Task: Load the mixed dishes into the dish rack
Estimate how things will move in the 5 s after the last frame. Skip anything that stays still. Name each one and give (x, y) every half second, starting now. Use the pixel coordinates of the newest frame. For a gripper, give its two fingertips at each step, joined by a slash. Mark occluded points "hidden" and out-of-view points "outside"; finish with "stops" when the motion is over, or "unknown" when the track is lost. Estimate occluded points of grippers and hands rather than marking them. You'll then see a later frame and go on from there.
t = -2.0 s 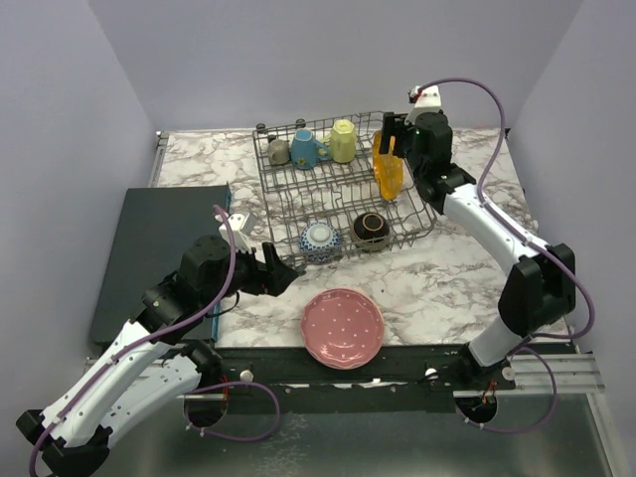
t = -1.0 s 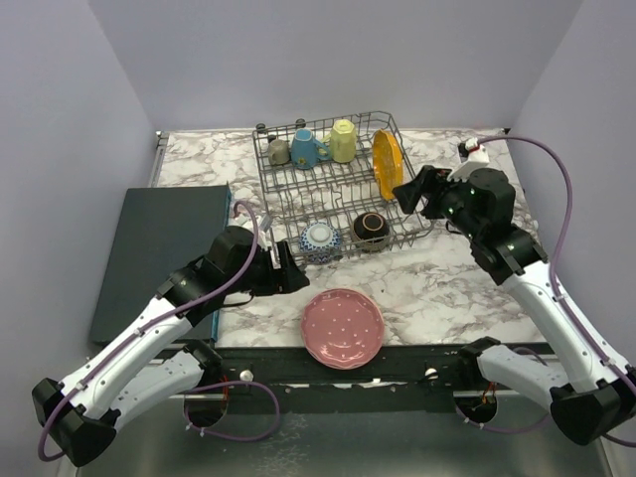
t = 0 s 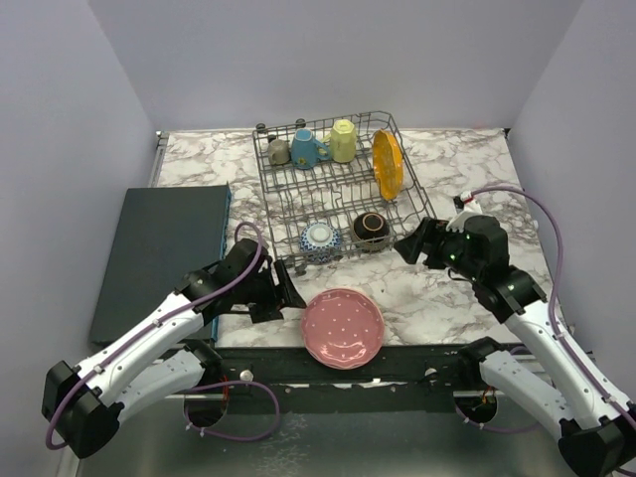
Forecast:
robot's left gripper: (284, 315)/(305, 305) (292, 331)/(310, 322) (296, 332)/(311, 325) (300, 332)/(310, 328) (303, 332)/(308, 330) (306, 330)/(307, 330) (305, 324)/(307, 324) (300, 322)/(302, 322) (294, 324)/(296, 323) (290, 327)/(299, 323) (295, 328)/(309, 322)
robot's right gripper: (396, 243)/(421, 246) (394, 253)/(417, 256) (394, 257)/(416, 259) (394, 258)/(415, 260) (393, 260)/(414, 262) (392, 261)/(413, 263) (392, 263)/(412, 266) (392, 266)/(413, 269) stops

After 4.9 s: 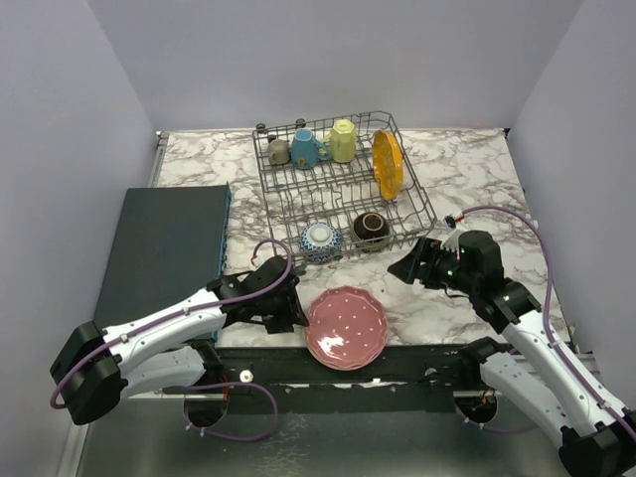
robot's left gripper: (294, 328)/(308, 323) (304, 325)/(311, 322) (305, 326)/(311, 323) (304, 329)/(312, 325) (305, 329)/(312, 326) (307, 329)/(314, 327) (309, 328)/(310, 328) (307, 322)/(308, 321) (301, 322)/(302, 322) (297, 322)/(298, 322) (293, 321)/(294, 320)
robot's right gripper: (390, 267)/(410, 271) (390, 269)/(410, 273) (389, 271)/(409, 275) (389, 272)/(409, 276) (389, 273)/(408, 276) (387, 273)/(407, 276) (387, 274)/(407, 278) (385, 278)/(402, 281) (380, 292)/(385, 293) (372, 305)/(373, 305) (366, 312)/(369, 312)

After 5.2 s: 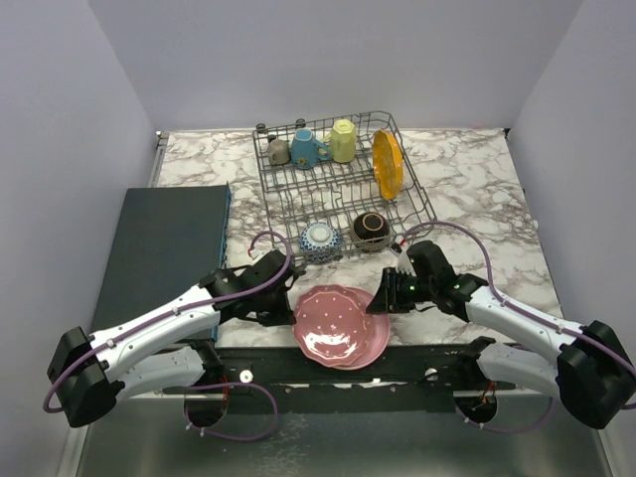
pink polka-dot plate: (333, 325) (331, 325) (330, 325) (326, 326) (326, 326) (326, 326) (326, 326) (327, 324) (326, 321) (326, 315) (326, 310)
robot's left gripper: (293, 320)/(294, 320) (291, 319)/(292, 319) (290, 321)/(291, 321) (282, 326)/(293, 323) (283, 332)/(300, 326) (293, 333)/(304, 328) (294, 333)/(302, 329) (296, 328)/(302, 325) (294, 327)/(300, 325) (295, 321)/(301, 319) (295, 317)/(300, 315)
robot's right gripper: (367, 310)/(372, 310) (364, 315)/(372, 316) (358, 317)/(362, 317) (359, 315)/(359, 315) (358, 315)/(358, 315) (357, 315)/(358, 315) (357, 315)/(357, 315) (355, 315)/(358, 315) (356, 311)/(367, 312) (354, 304)/(366, 305) (348, 302)/(359, 302)

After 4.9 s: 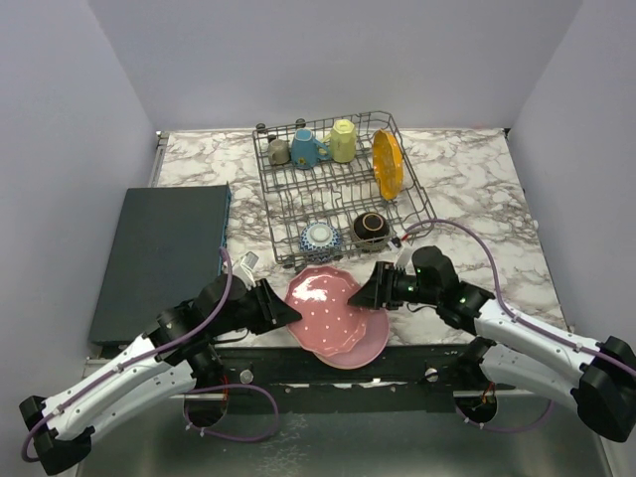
pink polka-dot plate: (326, 311) (326, 307) (327, 305) (329, 303) (332, 295) (337, 285) (347, 263) (356, 230) (360, 196) (363, 180) (366, 174)
robot's left gripper: (295, 318)/(300, 315) (294, 315)/(299, 313) (293, 314)/(298, 312) (296, 311)/(301, 309) (295, 310)/(307, 303) (289, 305)/(309, 297) (281, 284)/(311, 280) (274, 271)/(308, 272) (262, 263)/(296, 262) stops
robot's right gripper: (349, 301)/(360, 301) (346, 308)/(352, 308) (348, 310)/(349, 310) (351, 307)/(352, 307) (355, 300)/(358, 300) (361, 288)/(364, 288) (371, 269)/(376, 268) (383, 231)/(389, 230) (385, 196)/(393, 195) (379, 177)/(387, 176) (375, 170)/(382, 167)

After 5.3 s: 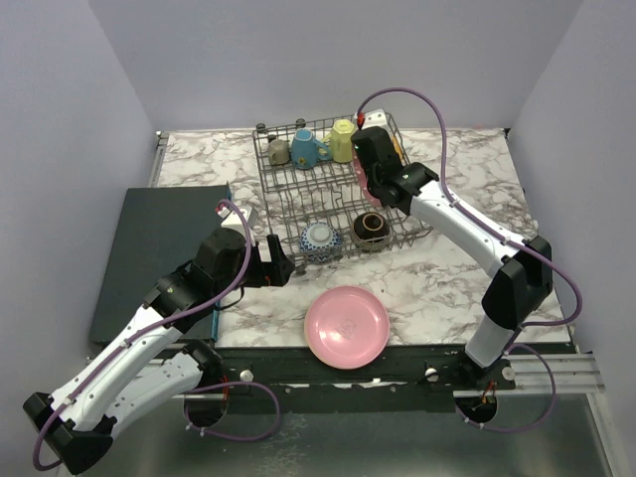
robot's right gripper: (380, 168)/(387, 166) (378, 164)/(385, 162) (377, 162)/(384, 160) (379, 161)/(385, 160) (374, 169)/(381, 167) (373, 170)/(379, 169) (372, 170)/(379, 169) (367, 170)/(386, 166) (365, 162)/(391, 159) (362, 152)/(392, 150) (364, 163)/(397, 160)

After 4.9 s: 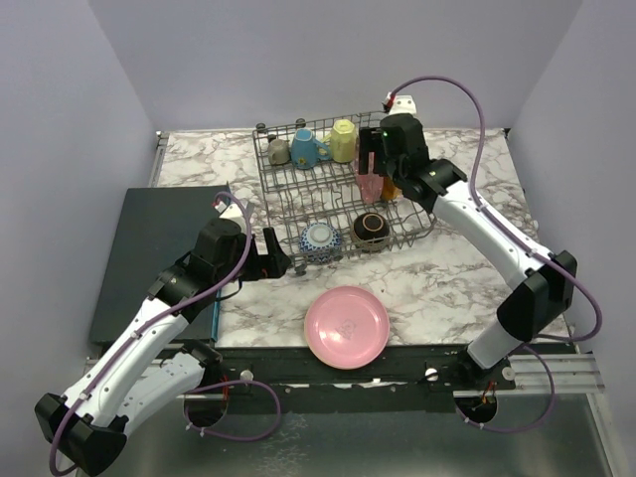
plain pink plate: (347, 327) (347, 327) (347, 327) (347, 327) (347, 327) (347, 327) (347, 327) (347, 326) (348, 315) stops
robot's left gripper: (256, 261)/(289, 259) (261, 262)/(293, 262) (271, 272)/(303, 273) (284, 290)/(316, 288) (286, 315)/(318, 312) (287, 323)/(319, 319) (292, 322)/(320, 319) (294, 324)/(320, 321) (295, 324)/(320, 321) (298, 321)/(324, 319) (302, 319)/(328, 316)
robot's right gripper: (363, 157)/(396, 155) (373, 201)/(405, 198) (387, 237)/(417, 236) (390, 265)/(418, 267) (385, 291)/(404, 294) (382, 302)/(394, 305) (382, 309)/(390, 310) (383, 313)/(385, 313) (385, 307)/(385, 307) stops

